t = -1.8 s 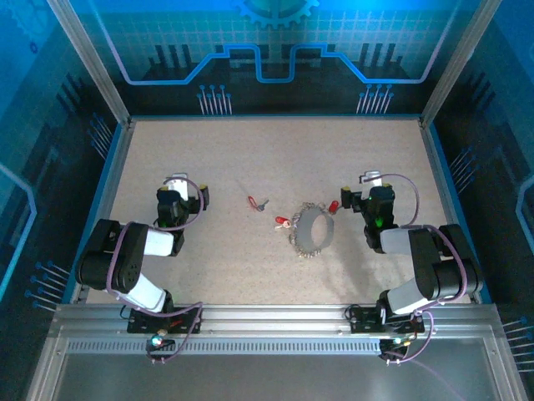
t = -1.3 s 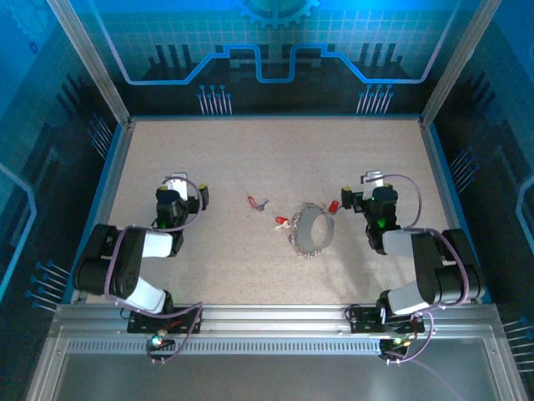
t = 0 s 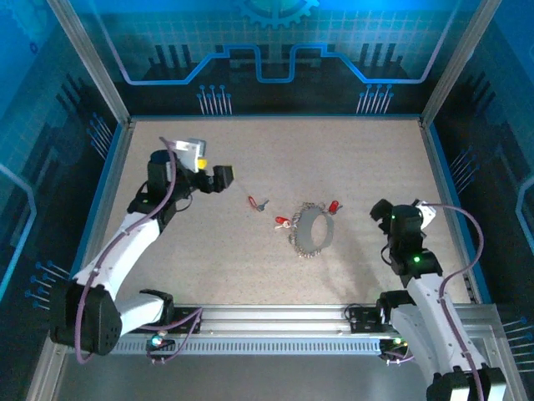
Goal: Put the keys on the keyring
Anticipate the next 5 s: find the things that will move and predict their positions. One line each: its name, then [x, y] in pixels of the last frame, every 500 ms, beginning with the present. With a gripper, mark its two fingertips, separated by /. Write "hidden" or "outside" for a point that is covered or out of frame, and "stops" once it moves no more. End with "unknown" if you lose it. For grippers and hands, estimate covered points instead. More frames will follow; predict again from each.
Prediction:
metal keyring plate with small rings and keys: [312, 230] [312, 230] [312, 230] [312, 230] [312, 230] [312, 230] [313, 230] [313, 225] [311, 221] [300, 226] [289, 230]
robot's left gripper: [207, 162]/[231, 167] [245, 183]/[266, 192] [241, 183]/[264, 192] [222, 173]/[249, 180] [220, 173]/[248, 180] [220, 174]/[248, 181] [221, 175]/[248, 182] [221, 175]/[249, 182] [241, 180]/[262, 195] [263, 194]/[271, 217] [268, 208]/[270, 231]
robot's right gripper: [385, 205]/[408, 226] [319, 215]/[339, 215] [301, 242]/[311, 240] [308, 242]/[317, 240] [321, 249]/[326, 251] [318, 248]/[322, 250] [319, 251]/[322, 253] [321, 249]/[321, 249] [318, 233]/[318, 233] [313, 219]/[314, 219] [289, 220]/[289, 220]

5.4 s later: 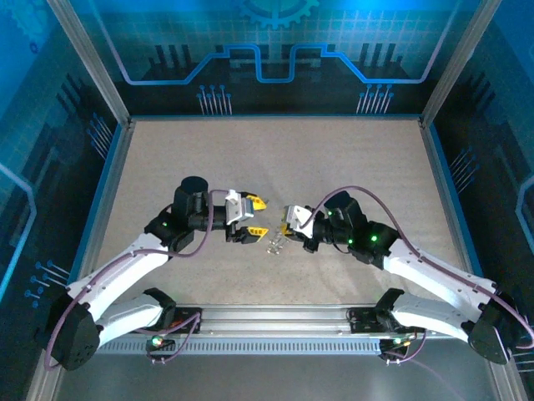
metal keyring plate with small rings and keys: [280, 234] [276, 236] [273, 238] [270, 241] [268, 244] [268, 246] [269, 246] [270, 246] [274, 248] [275, 251] [271, 252]
robot's left gripper: [266, 208]/[268, 230] [268, 220]/[268, 236] [269, 223]/[269, 234] [269, 229]/[269, 231] [266, 233]/[266, 234] [264, 238]/[264, 239] [264, 238]/[264, 239] [264, 228]/[264, 244] [261, 222]/[261, 245] [261, 225]/[260, 244] [264, 236]/[263, 248]
robot's right gripper: [282, 228]/[282, 228] [279, 229]/[279, 229] [275, 230]/[275, 230] [272, 230]/[272, 229] [275, 238]/[276, 226] [273, 243]/[273, 231] [269, 239]/[269, 237] [271, 238]/[271, 238] [279, 237]/[280, 237] [280, 241]/[280, 241] [274, 242]/[274, 242]

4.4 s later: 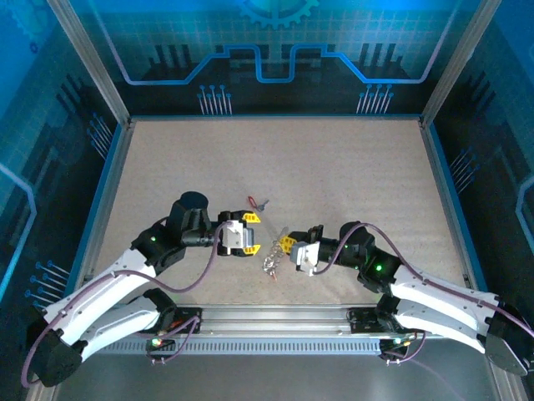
metal keyring plate with small rings and keys: [276, 251] [272, 252] [268, 253] [268, 252] [267, 252] [266, 252] [266, 253] [266, 252] [266, 251] stops
robot's left gripper: [260, 223]/[260, 244] [264, 235]/[263, 249] [264, 241]/[264, 246] [262, 235]/[261, 248] [261, 233]/[260, 245] [263, 238]/[262, 245] stops
robot's right gripper: [281, 240]/[281, 240] [275, 241]/[275, 241] [270, 243]/[270, 243] [270, 243]/[270, 243] [272, 240]/[272, 240] [269, 243]/[269, 242] [269, 243]/[269, 243] [269, 243]/[269, 243] [268, 240]/[268, 240] [268, 236]/[268, 236] [273, 242]/[274, 232]

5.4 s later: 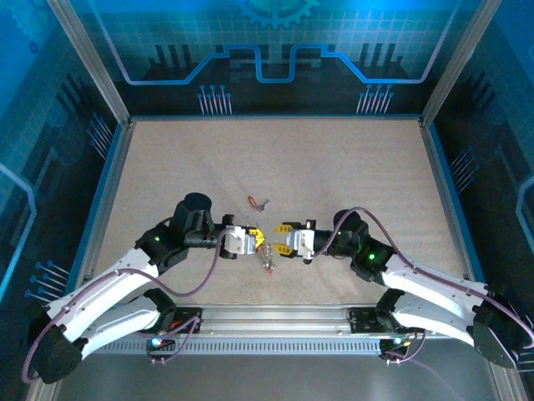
robot's left gripper: [263, 237]/[263, 238] [260, 235]/[260, 236] [261, 238]/[261, 239] [261, 237]/[261, 238] [262, 235]/[262, 236] [263, 235]/[263, 236] [264, 232]/[264, 237] [264, 229]/[264, 238] [264, 233]/[264, 233] [263, 231]/[263, 232] [254, 230]/[254, 230]
robot's right gripper: [274, 243]/[275, 231] [272, 226]/[275, 213] [263, 236]/[263, 222] [265, 235]/[265, 226] [267, 241]/[266, 231] [265, 238]/[265, 230] [267, 233]/[267, 233] [269, 233]/[269, 232] [270, 232]/[270, 232] [274, 236]/[276, 219] [281, 170]/[297, 162]

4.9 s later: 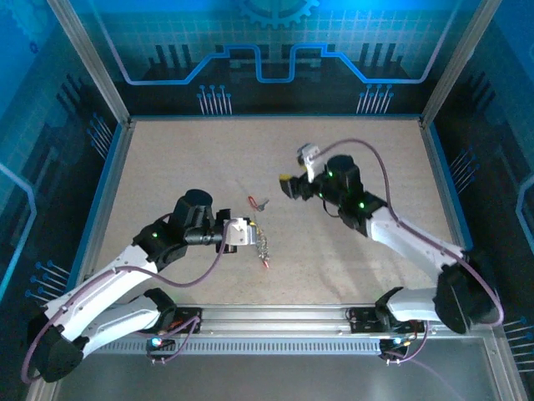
metal keyring plate with small rings and keys: [260, 237] [240, 241] [237, 241] [237, 239] [237, 240] [238, 241] [237, 241] [237, 241] [237, 241] [238, 241] [244, 235]
key with red tag: [258, 204] [258, 204] hidden hidden hidden [256, 209] [256, 209] [256, 209] [256, 209] hidden [286, 201]
robot's left gripper: [257, 230]/[257, 231] [232, 230]/[232, 231] [230, 231]/[231, 232] [231, 230]/[231, 231] [232, 230]/[232, 231] [232, 230]/[232, 231] [232, 231]/[232, 231] [232, 231]/[232, 232] [232, 230]/[232, 231] [232, 230]/[232, 231] [237, 228]/[237, 229]
robot's right gripper: [282, 177]/[298, 164] [263, 198]/[272, 195] [252, 210]/[260, 206] [253, 209]/[260, 204] [252, 209]/[255, 208] [258, 211]/[261, 209] [258, 211]/[264, 206] [259, 212]/[264, 206] [262, 210]/[265, 206] [262, 206]/[263, 206] [276, 195]/[276, 195]

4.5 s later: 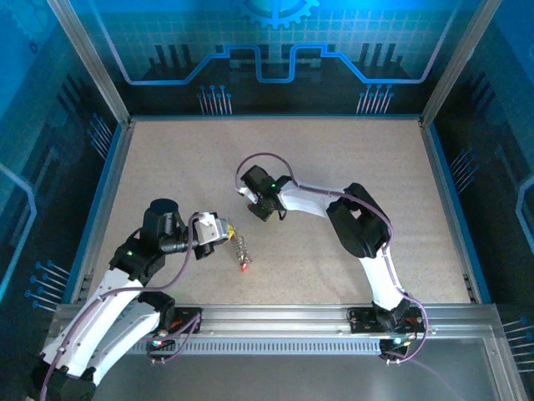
metal keyring plate with small rings and keys: [238, 241] [244, 235] [254, 233] [264, 232] [265, 227] [264, 226] [264, 224] [264, 223] [264, 221] [264, 220] [269, 224]
key with red tag: hidden [286, 201] [285, 204] [280, 211] [272, 216] [268, 215] [266, 213] [266, 213] [264, 215] [263, 217] [267, 221]
robot's left gripper: [232, 230]/[232, 231] [237, 229]/[237, 230] [253, 222]/[253, 222] [259, 219]/[260, 220] [261, 213]/[261, 213] [259, 212]/[260, 212] [259, 210]/[259, 210] [258, 209]/[259, 210] [258, 209]/[259, 210] [260, 207]/[260, 207] [267, 212]/[267, 213]
robot's right gripper: [262, 206]/[262, 206] [274, 197]/[274, 197] [283, 197]/[283, 197] [279, 206]/[279, 206] [272, 213]/[272, 213] [269, 211]/[269, 211] [266, 206]/[266, 206] [266, 203]/[266, 202] [266, 203]/[266, 203] [268, 202]/[271, 198] [280, 215]/[283, 205]

